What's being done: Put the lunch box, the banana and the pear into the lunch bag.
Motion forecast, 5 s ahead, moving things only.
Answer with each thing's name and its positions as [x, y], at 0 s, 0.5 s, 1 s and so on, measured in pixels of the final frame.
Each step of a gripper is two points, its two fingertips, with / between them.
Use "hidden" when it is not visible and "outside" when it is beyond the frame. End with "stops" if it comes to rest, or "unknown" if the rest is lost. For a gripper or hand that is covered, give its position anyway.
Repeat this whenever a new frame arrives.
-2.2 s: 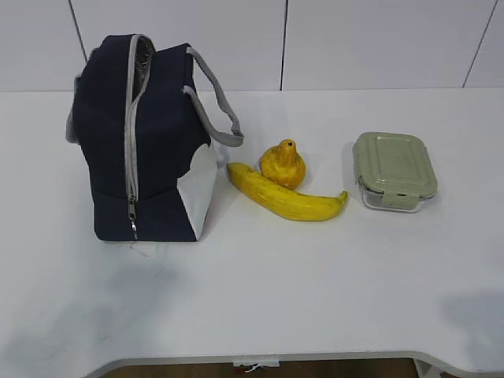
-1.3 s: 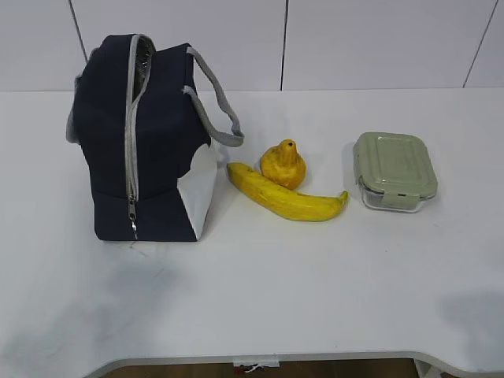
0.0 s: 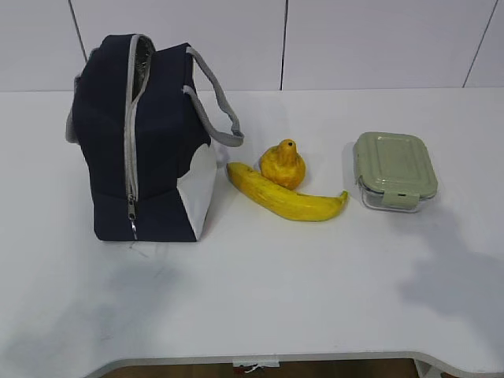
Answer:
robot's right gripper: outside outside [494, 192]/outside [472, 171]/[497, 181] [475, 155]/[490, 169] [469, 160]/[483, 175] [459, 137]/[482, 165] [455, 136]/[476, 160] [443, 152]/[463, 176] [420, 163]/[438, 187] [416, 157]/[432, 184]

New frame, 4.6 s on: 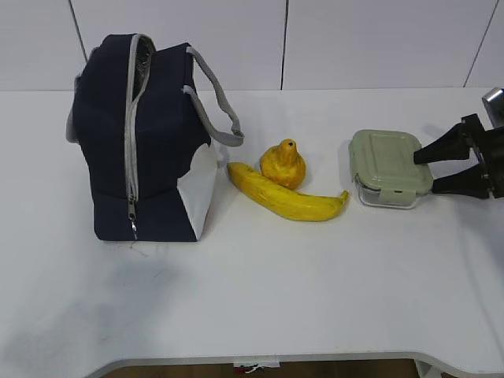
robot's right gripper: [418, 161]/[434, 186] [416, 157]/[431, 183] [415, 138]/[430, 162] [413, 153]/[431, 173] [405, 155]/[422, 176] [398, 152]/[415, 174] [398, 152]/[414, 173] [400, 153]/[413, 171] [400, 154]/[413, 172] [401, 155]/[412, 171] [407, 149]/[419, 166]

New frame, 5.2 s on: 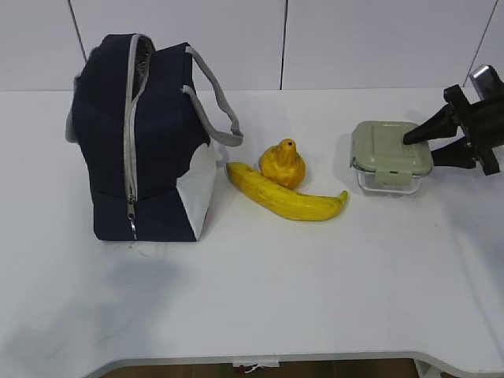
clear lunch box with green lid: [391, 158] [378, 134] [359, 116] [344, 73] [301, 48] [256, 33] [231, 10] [190, 10] [186, 12] [156, 12] [147, 29]
robot's left gripper: outside outside outside outside outside outside outside outside [51, 101]/[75, 91] [80, 108]/[93, 102] [87, 105]/[87, 105]
robot's right gripper: [408, 141]/[420, 159] [396, 115]/[408, 138] [379, 98]/[391, 123] [380, 55]/[387, 84] [322, 29]/[330, 63] [284, 22]/[292, 58] outside/[278, 11] outside outside outside outside/[196, 23]

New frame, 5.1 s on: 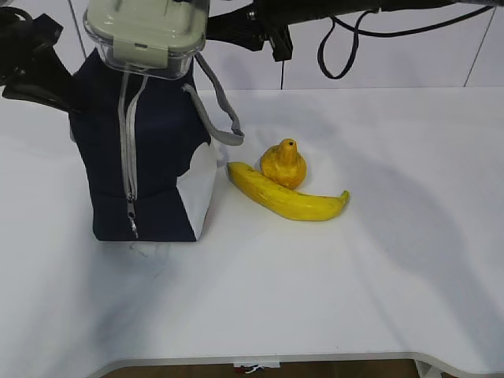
navy lunch bag: [146, 142] [145, 142] [148, 141] [153, 140] [159, 141] [164, 142] stops
clear lunch box with green lid: [146, 32] [151, 27] [160, 45] [171, 76] [176, 91] [176, 111] [168, 143] [164, 157] [162, 162] [160, 166] [159, 168]
yellow banana: [285, 198] [285, 198] [285, 198] [285, 198] [285, 198] [286, 198] [289, 202] [290, 207] [288, 210] [286, 212] [284, 213]
robot's left gripper: [86, 106]/[87, 106] [82, 109]/[83, 109] [82, 109]/[82, 109] [83, 110]/[83, 110] [91, 106]/[91, 106] [119, 106]/[119, 105] [123, 104]/[123, 104] [124, 107]/[124, 107] [124, 108]/[124, 108] [123, 111]/[123, 111] [122, 114]/[122, 113]
robot's right gripper: outside/[197, 26] outside/[196, 32] [184, 24]/[199, 51] [201, 73]/[221, 88] [196, 79]/[216, 93] [192, 99]/[211, 113] [188, 135]/[206, 147] [184, 152]/[202, 164] [181, 156]/[199, 168] [177, 159]/[202, 176] [179, 150]/[209, 162]

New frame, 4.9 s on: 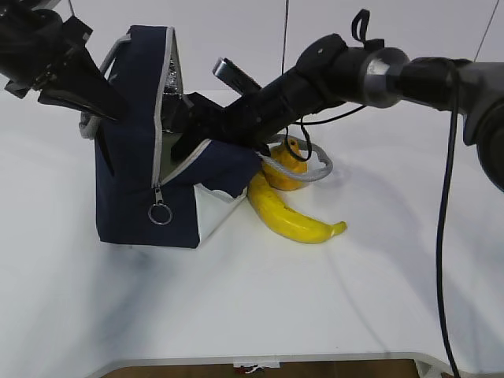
clear lunch box with green lid: [159, 168] [159, 169] [158, 169] [155, 170] [153, 170] [150, 171] stops
yellow banana: [284, 213] [284, 213] [284, 213] [284, 213] [284, 213] [284, 213] [284, 213] [284, 213] [284, 213] [287, 215] [294, 221]
robot's left gripper: [122, 113]/[122, 113] [120, 116]/[120, 116] [118, 119]/[118, 119] [112, 125]/[112, 125] [108, 126]/[108, 126] [108, 124]/[108, 124] [105, 125]/[105, 125] stops
robot's right gripper: [178, 155]/[207, 168] [183, 126]/[214, 136] [187, 103]/[219, 111] [200, 73]/[236, 81] [247, 78]/[287, 80] [276, 149]/[313, 138] [272, 178]/[306, 166] [260, 191]/[293, 179] [265, 215]/[296, 202] [269, 230]/[300, 216] [282, 237]/[298, 230]

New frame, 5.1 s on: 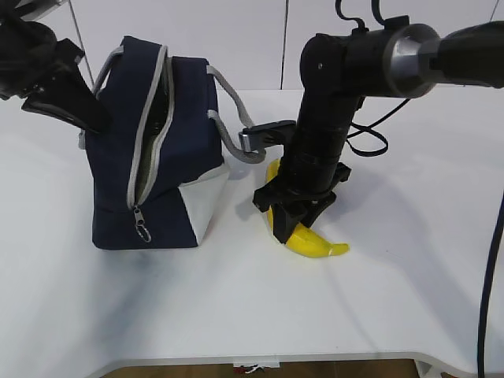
navy lunch bag: [156, 145] [155, 145] [155, 145] [158, 143] [173, 135] [185, 131] [184, 132] [182, 131] [182, 131] [182, 131] [177, 132]
clear lunch box with green lid: [147, 171] [147, 171] [147, 171] [151, 170] [171, 167] [180, 165] hidden hidden [180, 169] [179, 169] [173, 169]
yellow banana: [295, 222] [296, 213] [294, 179] [274, 120] [210, 52] [199, 109] [195, 126] [187, 129] [179, 129] [178, 129] [174, 131]
robot's left gripper: [104, 126]/[104, 126] [104, 126]/[104, 126] [104, 125]/[104, 125] [105, 123]/[105, 123] [136, 94]/[136, 94] [142, 82]/[142, 82] [141, 76]/[141, 76] [141, 76]/[141, 76] [139, 79]/[139, 79] [139, 82]/[139, 82] [135, 91]/[135, 91]
robot's right gripper: [282, 237]/[298, 230] [283, 234]/[300, 227] [276, 200]/[294, 195] [260, 124]/[280, 121] [189, 32]/[211, 37] [179, 111]/[198, 115] [178, 134]/[198, 138] [172, 137]/[208, 141] [236, 87]/[272, 81] [293, 63]/[331, 56] [324, 130]/[360, 122]

